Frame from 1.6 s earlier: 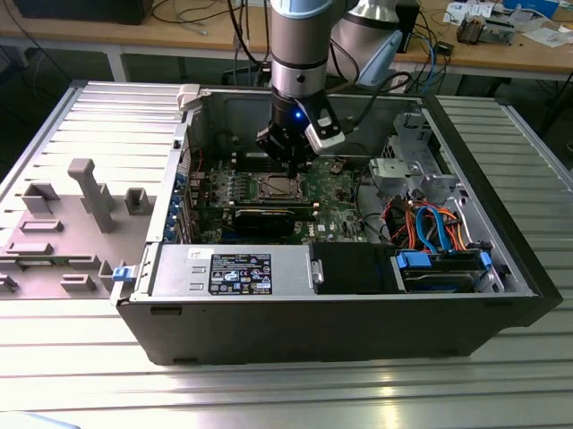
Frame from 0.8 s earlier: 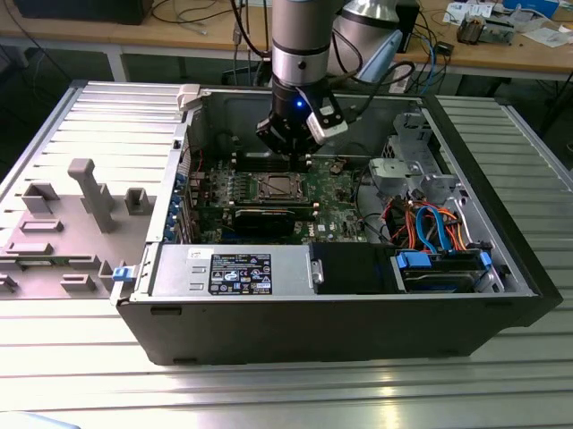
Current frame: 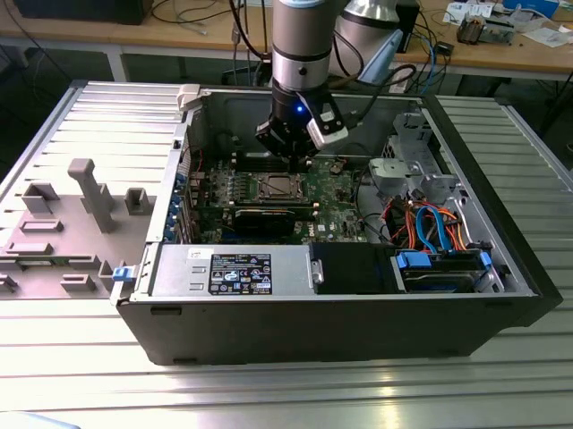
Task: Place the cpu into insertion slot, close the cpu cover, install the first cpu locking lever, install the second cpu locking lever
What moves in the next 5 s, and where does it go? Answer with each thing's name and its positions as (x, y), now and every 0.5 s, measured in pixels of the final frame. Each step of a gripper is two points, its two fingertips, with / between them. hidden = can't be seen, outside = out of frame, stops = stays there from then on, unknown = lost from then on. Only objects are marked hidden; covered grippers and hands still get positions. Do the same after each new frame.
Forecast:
gripper: (293, 172)/(292, 172) (293, 174)/(292, 174) (292, 178)/(292, 178) (291, 180)/(291, 180) (289, 184)/(289, 184) (286, 186)/(285, 186) (286, 187)/(285, 187) (286, 187)/(285, 187) (286, 187)/(285, 187) (285, 185)/(284, 185) (280, 187)/(280, 187)

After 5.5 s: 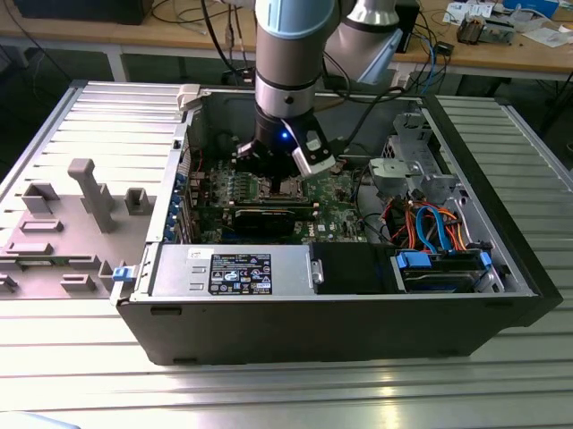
gripper: (276, 190)/(276, 190) (271, 190)/(270, 190) (269, 192)/(268, 192) (265, 194)/(265, 194) (263, 196)/(263, 196) (263, 197)/(263, 197) stops

